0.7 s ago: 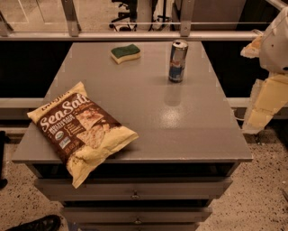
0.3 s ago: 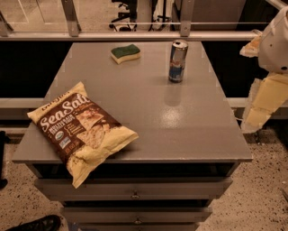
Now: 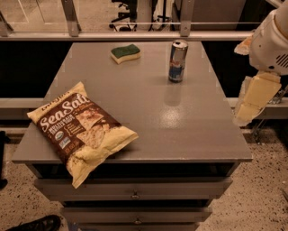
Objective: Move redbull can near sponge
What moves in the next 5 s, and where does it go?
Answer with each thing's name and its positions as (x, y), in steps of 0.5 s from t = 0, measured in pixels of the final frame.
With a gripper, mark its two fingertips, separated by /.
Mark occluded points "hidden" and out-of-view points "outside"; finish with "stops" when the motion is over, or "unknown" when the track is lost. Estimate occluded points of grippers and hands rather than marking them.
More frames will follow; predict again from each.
Red Bull can: (178, 61) (178, 61) (178, 61) (178, 61) (178, 61) (178, 61) (181, 54) (184, 47) (184, 45) (172, 41) (158, 41)
robot gripper: (239, 123)/(235, 51) (210, 107)/(217, 48) (188, 95)/(203, 47) (172, 87)/(190, 47) (164, 78)/(181, 46) (164, 66)/(177, 48) (169, 52)/(178, 40) (174, 42)/(181, 31) (175, 40)/(182, 29) (162, 36)/(169, 26) (149, 37)/(156, 27)

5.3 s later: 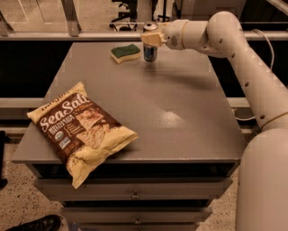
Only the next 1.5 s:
Red Bull can: (150, 42) (145, 42) (142, 44) (140, 45)
robot gripper: (141, 37)/(148, 28) (136, 37)/(142, 28) (130, 38)/(139, 28) (127, 40)/(138, 28)

